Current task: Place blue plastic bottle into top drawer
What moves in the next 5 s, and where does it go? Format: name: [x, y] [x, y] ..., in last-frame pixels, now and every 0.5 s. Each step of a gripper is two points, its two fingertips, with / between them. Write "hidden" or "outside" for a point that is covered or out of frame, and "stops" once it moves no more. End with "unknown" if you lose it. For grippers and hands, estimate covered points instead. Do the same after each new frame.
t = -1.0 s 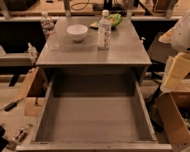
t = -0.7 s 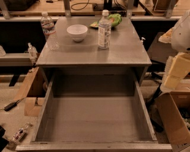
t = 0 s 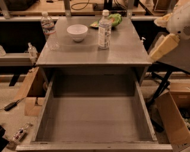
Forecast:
clear plastic bottle with white and blue label: [104, 31] [104, 31] [104, 31] [104, 31] [104, 31] [104, 31] [104, 31] [103, 30] [99, 30] [100, 28] [100, 25]
robot gripper with yellow fingers: [150, 59]/[155, 22] [139, 38]/[152, 9] [134, 32]/[150, 6] [124, 37]/[139, 14] [113, 41]/[127, 20] [105, 40]/[120, 22] [99, 37]/[113, 22] [94, 33]/[102, 24] [93, 31]/[95, 25] [92, 29]/[96, 22] [92, 27]/[96, 18]

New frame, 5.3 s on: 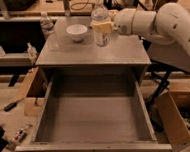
clear plastic bottle with white and blue label: [101, 23] [110, 38] [110, 42] [105, 60] [102, 81] [100, 90] [95, 93] [87, 96] [83, 98] [82, 99] [80, 100]
robot gripper with yellow fingers: [92, 26]/[96, 16] [102, 43]/[106, 31] [102, 47]/[106, 36] [97, 64]/[101, 53] [94, 85]/[99, 75] [93, 94]/[97, 83] [88, 97]/[92, 86] [80, 100]/[84, 90] [77, 102]/[81, 92] [75, 103]/[79, 93] [74, 104]/[78, 94]

